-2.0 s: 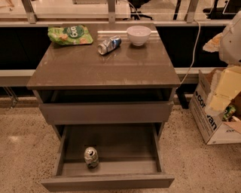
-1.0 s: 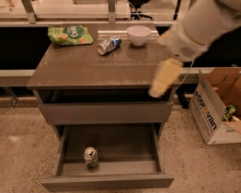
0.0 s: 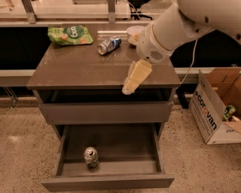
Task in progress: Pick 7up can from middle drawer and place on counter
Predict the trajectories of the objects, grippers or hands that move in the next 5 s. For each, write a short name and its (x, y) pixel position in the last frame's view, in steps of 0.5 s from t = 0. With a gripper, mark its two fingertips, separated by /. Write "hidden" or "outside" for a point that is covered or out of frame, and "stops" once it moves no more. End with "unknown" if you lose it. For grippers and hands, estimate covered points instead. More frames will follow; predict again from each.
robot gripper: (125, 93)/(129, 40) (114, 121)/(121, 70) (108, 136)/(116, 86) (103, 141)/(112, 93) (98, 146)/(107, 103) (92, 152)/(102, 109) (92, 152)/(99, 110) (88, 151)/(94, 121) (93, 162)/(97, 126) (96, 166)/(101, 134) (95, 167)/(101, 137)

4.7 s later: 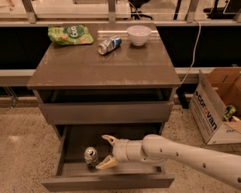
7up can: (92, 158) (92, 158) (92, 158) (92, 158) (90, 156) (87, 153) (79, 143) (69, 128) (62, 110) (60, 94) (58, 79)
robot gripper: (96, 167)/(102, 136) (94, 167)/(100, 138) (92, 166)/(98, 139) (88, 165)/(95, 140) (85, 162)/(91, 140) (82, 158)/(87, 141) (74, 147)/(78, 130) (65, 132)/(67, 114) (56, 115)/(58, 94) (54, 98)/(56, 78) (52, 81)/(53, 61)

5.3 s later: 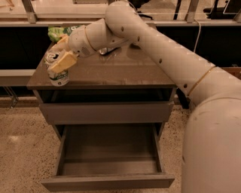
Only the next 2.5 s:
7up can: (57, 68) (66, 64) (71, 62) (72, 62) (72, 59) (72, 59)
robot gripper: (51, 70)/(51, 51) (59, 64)/(60, 47) (63, 62)/(65, 46) (64, 62)/(67, 45) (63, 63)/(69, 41) (61, 56)/(74, 24)

